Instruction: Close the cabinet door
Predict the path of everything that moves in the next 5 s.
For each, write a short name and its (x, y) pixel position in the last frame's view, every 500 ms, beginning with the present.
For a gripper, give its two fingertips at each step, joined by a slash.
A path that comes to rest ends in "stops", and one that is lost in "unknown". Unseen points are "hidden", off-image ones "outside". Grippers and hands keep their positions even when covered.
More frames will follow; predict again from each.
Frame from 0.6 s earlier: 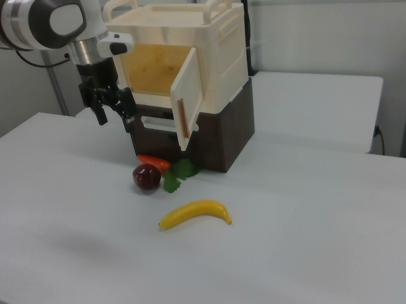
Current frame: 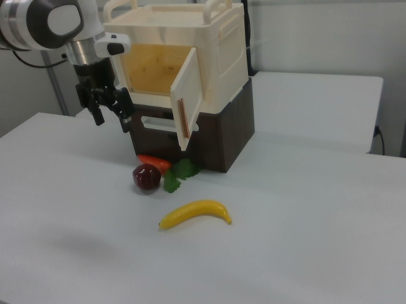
cream cabinet door with copper handle: (188, 96) (188, 96) (188, 96) (188, 96) (188, 96) (188, 96) (188, 96) (183, 94) (170, 89) (157, 85) (154, 81)
gripper: (128, 131)/(103, 124) (126, 135)/(108, 130) (117, 136)/(117, 136) (118, 114)/(117, 113) (122, 73)/(122, 73) (154, 61)/(154, 61) (183, 87)/(183, 87) (205, 106)/(205, 106) (200, 108)/(199, 108) (155, 100)/(155, 100) (149, 84)/(149, 84)

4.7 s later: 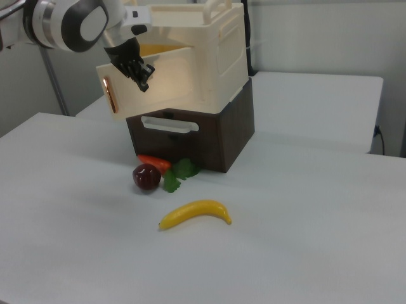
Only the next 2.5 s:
cream cabinet door with copper handle: (152, 83) (155, 79) (158, 75) (160, 71) stops
gripper: (146, 90)/(146, 90) (152, 76)/(152, 76) (152, 71)/(152, 71) (139, 110)/(139, 110) (108, 132)/(108, 132) (110, 139)/(100, 137)

